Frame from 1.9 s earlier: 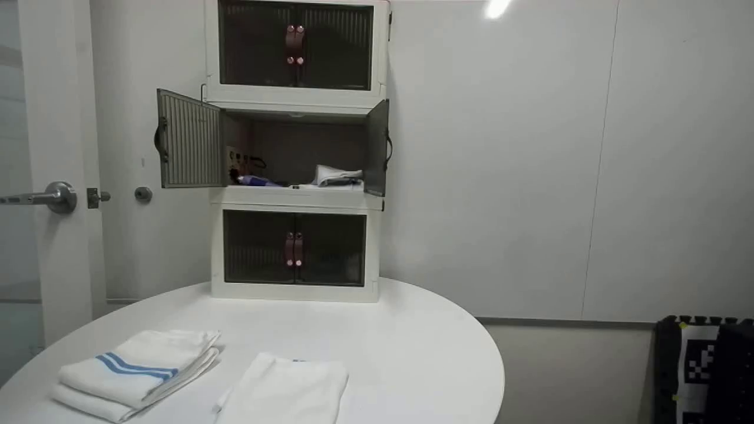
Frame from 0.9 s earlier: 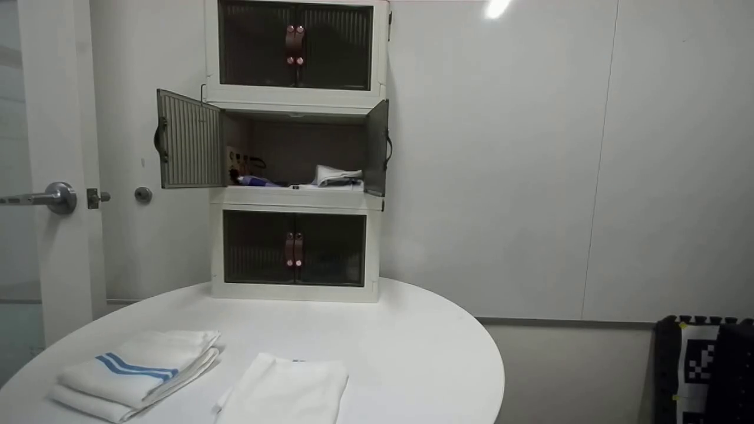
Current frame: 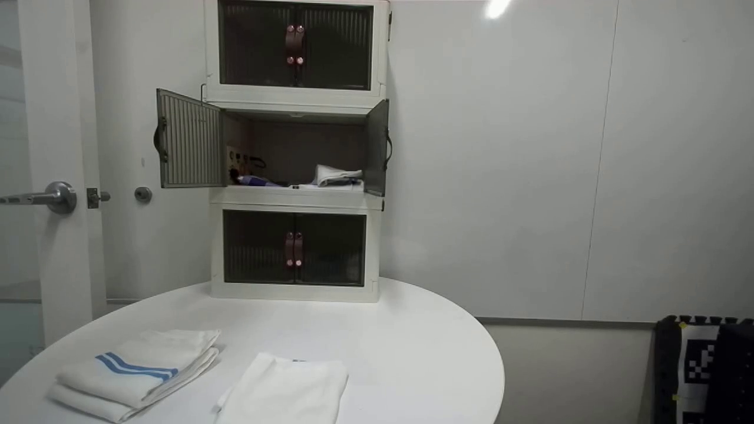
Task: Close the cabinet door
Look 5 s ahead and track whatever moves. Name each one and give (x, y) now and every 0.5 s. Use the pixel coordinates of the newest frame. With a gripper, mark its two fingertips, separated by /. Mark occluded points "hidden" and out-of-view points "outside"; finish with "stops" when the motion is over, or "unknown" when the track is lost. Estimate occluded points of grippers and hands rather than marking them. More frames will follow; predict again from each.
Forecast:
gripper: outside outside outside (362, 26)/(313, 40) (388, 52)/(342, 62) (397, 73)/(350, 73) (404, 78)/(356, 77) (413, 100)/(368, 101) (412, 101)/(376, 106) (362, 103)/(327, 105) (368, 94)/(331, 95)

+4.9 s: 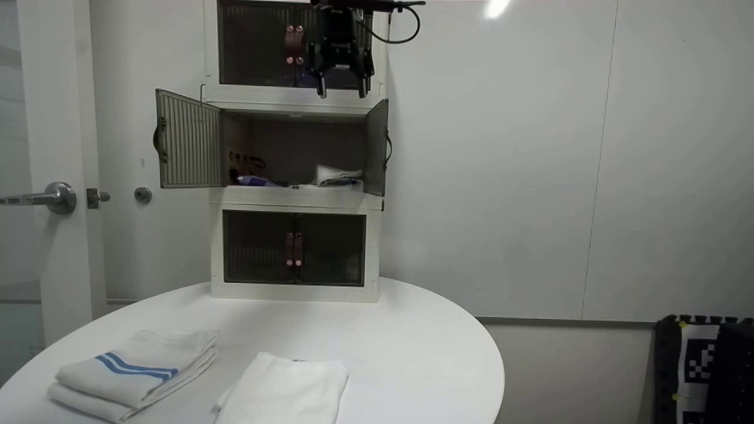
dark translucent cabinet door with brown handle: (376, 150) (376, 150) (363, 149) (350, 149) (339, 149) (335, 150) stops
gripper: (363, 98)/(327, 99) (399, 82)/(358, 83) (389, 112)/(351, 115) (368, 116)/(332, 119) (341, 118)/(305, 118) (333, 118)/(297, 117) (334, 126)/(300, 126) (330, 134)/(297, 134) (348, 136)/(316, 141) (348, 140)/(317, 143) (351, 143)/(320, 147)

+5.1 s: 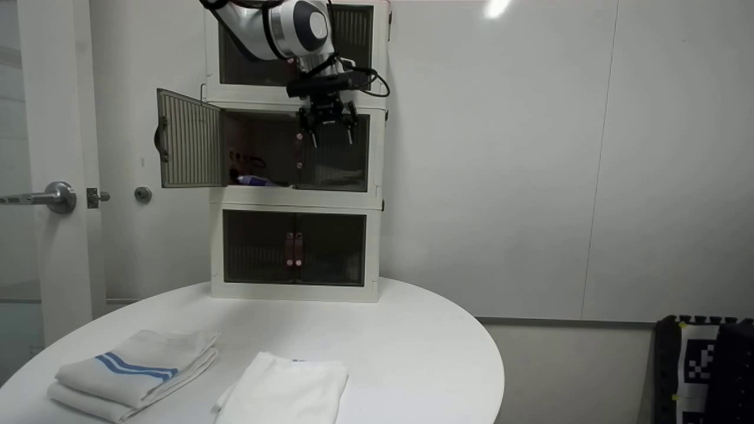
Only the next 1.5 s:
gripper: (350, 143)/(319, 147) (335, 130)/(301, 130) (310, 102)/(276, 102) (277, 111)/(245, 111)

